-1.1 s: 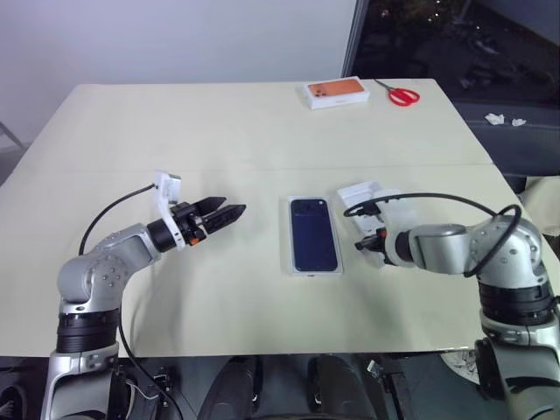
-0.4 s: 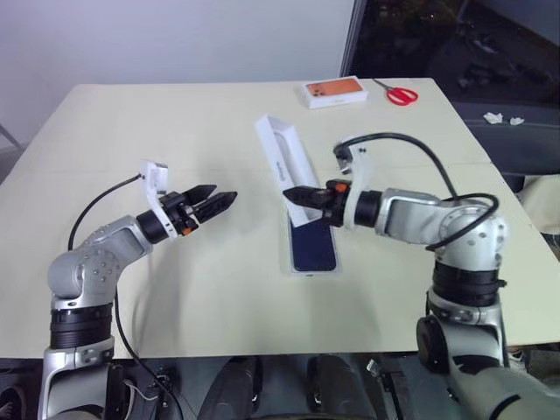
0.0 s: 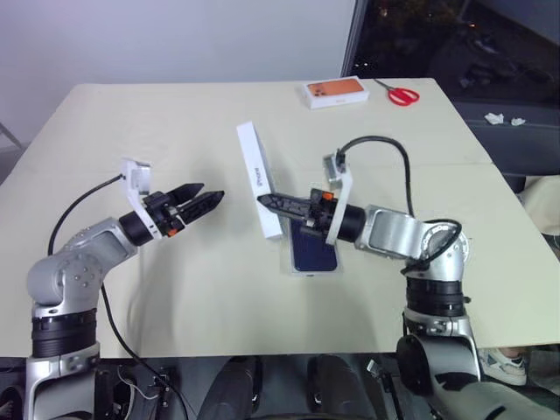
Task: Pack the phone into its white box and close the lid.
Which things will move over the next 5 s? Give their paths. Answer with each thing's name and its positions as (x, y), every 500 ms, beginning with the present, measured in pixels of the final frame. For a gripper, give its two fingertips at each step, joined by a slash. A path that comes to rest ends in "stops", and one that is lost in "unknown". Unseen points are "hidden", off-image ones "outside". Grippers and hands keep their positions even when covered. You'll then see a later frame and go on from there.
white phone box lid: (261, 180) (261, 215) (268, 227) (290, 231) (303, 239) (304, 238) (312, 234) (317, 232) (322, 231) (321, 232) (319, 236)
left gripper: (225, 192)/(205, 185) (239, 214)/(219, 204) (254, 226)/(244, 222) (279, 226)/(274, 224) (290, 229)/(286, 226) (273, 249)/(269, 246) (283, 237)/(279, 235) (288, 232)/(283, 230) (293, 231)/(289, 230) (295, 228)/(290, 227) (296, 225)/(292, 223)
right gripper: (256, 199)/(263, 200) (254, 223)/(261, 225) (257, 220)/(264, 222) (291, 215)/(308, 199) (313, 213)/(328, 190) (331, 216)/(334, 213) (330, 210)/(333, 207) (338, 216)/(341, 213) (343, 217)/(346, 215) (345, 219)/(349, 217) (348, 212)/(352, 210)

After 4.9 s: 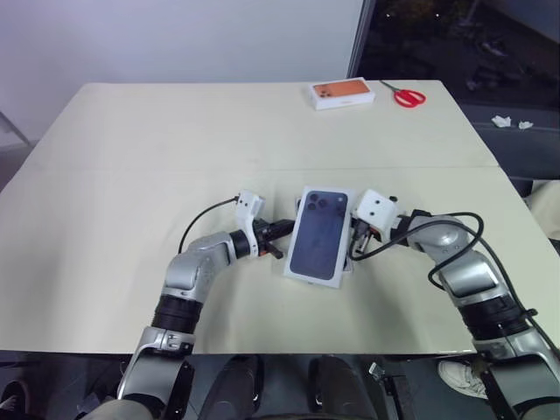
left gripper: (297, 225)/(292, 223) (293, 224)/(289, 222) (288, 225)/(283, 223) (292, 228)/(287, 226) (294, 227)/(290, 226) (297, 224)/(292, 222) (298, 221)/(293, 220) (308, 207)/(303, 205) (306, 230)/(302, 228) (304, 236)/(300, 234) (294, 224)/(289, 222)
right gripper: (348, 215)/(352, 213) (351, 205)/(355, 203) (360, 214)/(363, 213) (347, 222)/(351, 221) (345, 220)/(348, 218) (345, 217)/(349, 214) (345, 214)/(348, 212) (337, 201)/(340, 199) (334, 231)/(337, 229) (333, 239)/(336, 237) (328, 227)/(332, 225)

